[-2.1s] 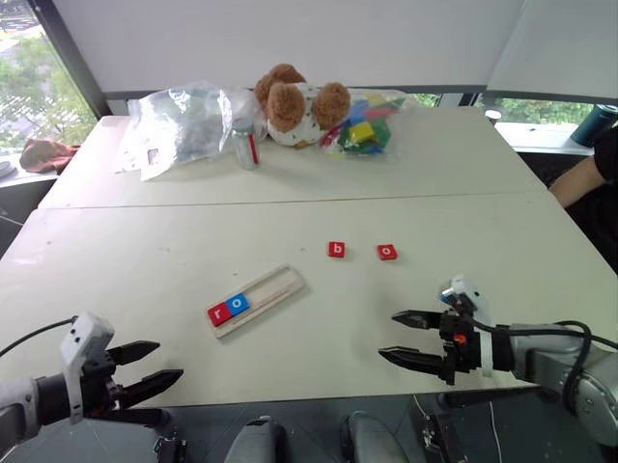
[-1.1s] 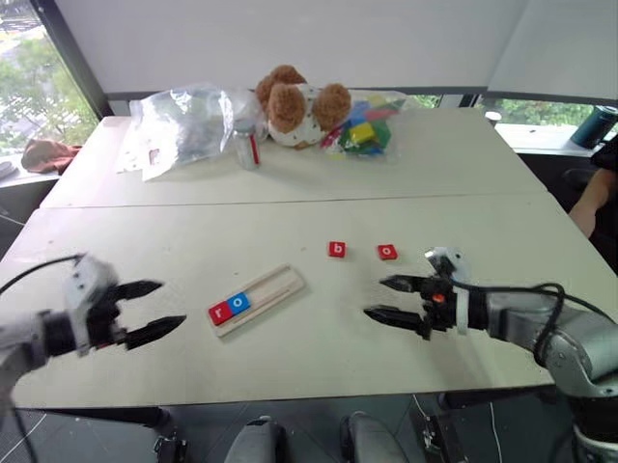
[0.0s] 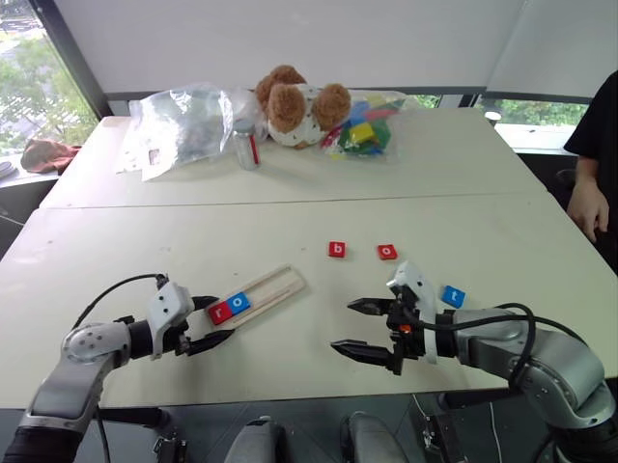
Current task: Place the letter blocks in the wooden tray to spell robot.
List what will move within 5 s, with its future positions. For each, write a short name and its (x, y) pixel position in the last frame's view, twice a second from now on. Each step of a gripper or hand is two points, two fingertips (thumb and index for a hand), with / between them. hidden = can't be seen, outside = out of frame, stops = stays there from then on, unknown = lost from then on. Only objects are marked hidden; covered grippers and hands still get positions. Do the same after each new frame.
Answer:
wooden tray: (256, 301) (292, 299) (319, 297) (317, 297) (316, 297) (307, 296) (319, 296) stops
red letter r block: (219, 313) (255, 303) (281, 295) (280, 295) (278, 294) (270, 294) (281, 293) stops
blue letter o block: (238, 304) (274, 298) (301, 294) (299, 294) (297, 293) (290, 293) (300, 293) stops
red letter b block: (336, 249) (338, 249) (338, 249) (334, 248) (331, 248) (323, 245) (380, 224) (392, 292) stops
red letter o block: (386, 252) (388, 252) (388, 251) (385, 251) (382, 250) (372, 248) (385, 251) stops
blue letter t block: (452, 296) hidden hidden hidden hidden (436, 287) hidden hidden hidden (443, 290) hidden
left gripper: (219, 298)/(236, 330) (258, 289)/(266, 323) (276, 277)/(280, 314) (248, 266)/(257, 305) (221, 256)/(235, 296) (223, 252)/(240, 291) (245, 256)/(258, 297) (266, 257)/(273, 300) (264, 256)/(272, 300) (254, 257)/(262, 299) (245, 260)/(256, 300)
right gripper: (347, 305)/(330, 343) (388, 278)/(363, 306) (407, 256)/(375, 275) (375, 251)/(344, 267) (344, 246)/(314, 259) (330, 243)/(316, 252) (388, 221)/(373, 231) (400, 293)/(382, 297) (405, 285)/(380, 296) (396, 266)/(390, 306) (388, 277)/(390, 311)
human hand: (604, 231)/(594, 241) (607, 233)/(597, 242) (607, 234)/(596, 243) (601, 232)/(590, 241) (595, 230)/(584, 238) (577, 224)/(567, 231) (602, 231)/(591, 239) (598, 232)/(587, 241) (596, 232)/(586, 240) (592, 229)/(581, 237) (599, 231)/(589, 240)

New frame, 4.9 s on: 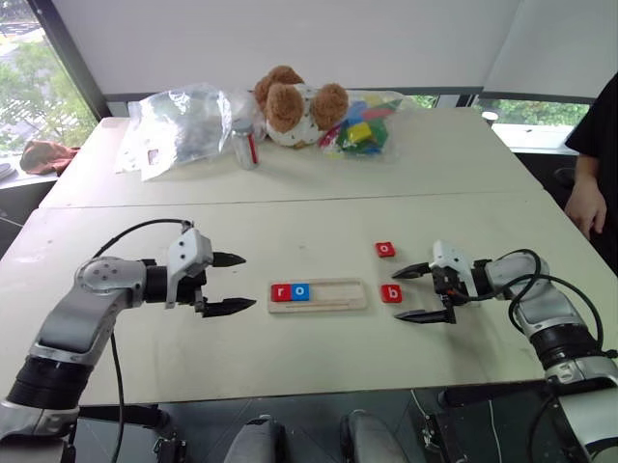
red letter b block: (391, 293) (366, 286) (320, 281) (319, 289) stops
red letter o block: (384, 250) (384, 250) hidden (384, 250) (384, 250) (382, 248) (382, 248) (385, 257) (389, 278) (394, 296) (392, 296)
left gripper: (246, 260)/(257, 301) (240, 259)/(251, 299) (233, 260)/(245, 299) (234, 263)/(246, 300) (239, 258)/(251, 296) (258, 244)/(271, 285) (267, 243)/(279, 283) (268, 245)/(279, 285) (270, 244)/(282, 282) (270, 245)/(282, 284) (261, 260)/(268, 303)
right gripper: (391, 276)/(393, 316) (361, 277)/(361, 296) (317, 270)/(317, 290) (315, 276)/(316, 301) (325, 267)/(323, 303) (388, 239)/(363, 258) (396, 238)/(369, 247) (393, 251)/(372, 258) (400, 271)/(372, 276) (412, 283)/(379, 285) (406, 276)/(391, 309)

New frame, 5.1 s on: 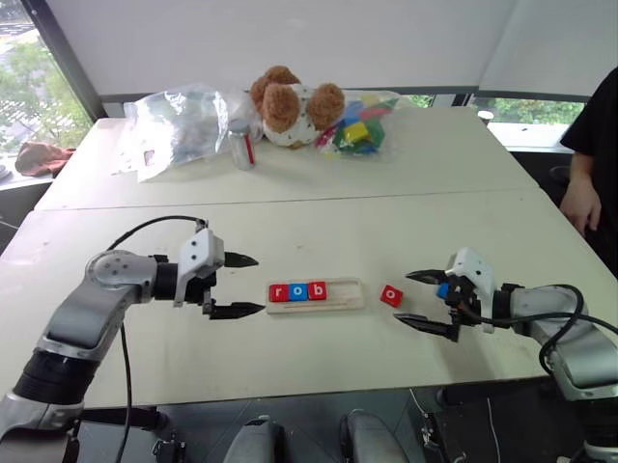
red letter o block: (391, 296) (378, 286) (359, 273) (342, 283) (338, 287) (338, 282) (337, 287) stops
left gripper: (259, 263)/(266, 307) (254, 263)/(262, 306) (250, 260)/(259, 303) (246, 261)/(256, 303) (246, 263)/(256, 303) (248, 261)/(260, 302) (248, 260)/(260, 300) (249, 259)/(261, 299) (250, 259)/(262, 299) (252, 258)/(265, 297) (255, 257)/(267, 297)
right gripper: (405, 275)/(393, 314) (385, 269)/(378, 301) (363, 261)/(360, 286) (343, 273)/(344, 294) (337, 276)/(340, 297) (338, 271)/(339, 292) (336, 277)/(339, 297) (329, 278)/(332, 301) (326, 269)/(330, 305) (328, 264)/(328, 299) (336, 251)/(335, 287)

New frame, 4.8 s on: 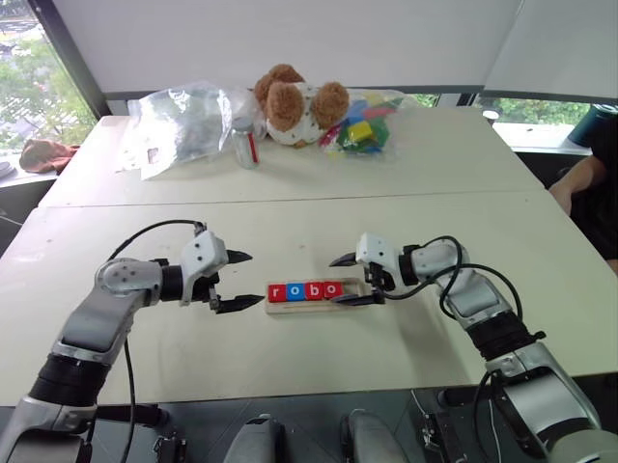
blue letter t block: hidden (453, 293) (445, 289) (445, 288) (445, 286) (420, 277) (396, 276) (381, 273) (385, 275) (365, 274) (356, 286)
left gripper: (253, 258)/(266, 297) (259, 257)/(269, 297) (294, 251)/(303, 295) (290, 253)/(299, 296) (286, 256)/(295, 297) (280, 253)/(289, 294) (272, 251)/(281, 291) (255, 248)/(265, 287) (234, 256)/(247, 294) (232, 252)/(246, 290) (237, 254)/(251, 291)
right gripper: (328, 265)/(329, 300) (349, 231)/(344, 268) (468, 282)/(445, 292) (461, 282)/(439, 291) (455, 282)/(433, 291) (432, 267)/(408, 279) (417, 244)/(386, 262) (394, 254)/(388, 290) (378, 265)/(378, 287) (361, 264)/(363, 285) (351, 276)/(355, 297)

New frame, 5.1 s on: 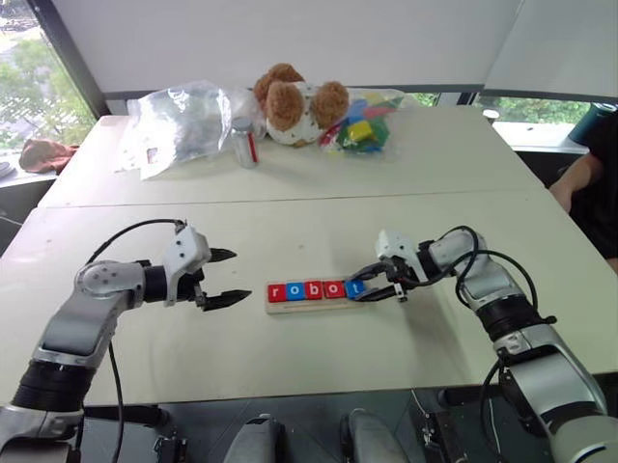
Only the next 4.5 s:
right gripper: (350, 278)/(353, 299) (344, 275)/(347, 295) (341, 276)/(343, 296) (344, 268)/(350, 305) (346, 261)/(352, 304) (342, 257)/(347, 298) (348, 250)/(350, 292) (360, 242)/(359, 285) (357, 244)/(356, 285) (355, 245)/(353, 286)

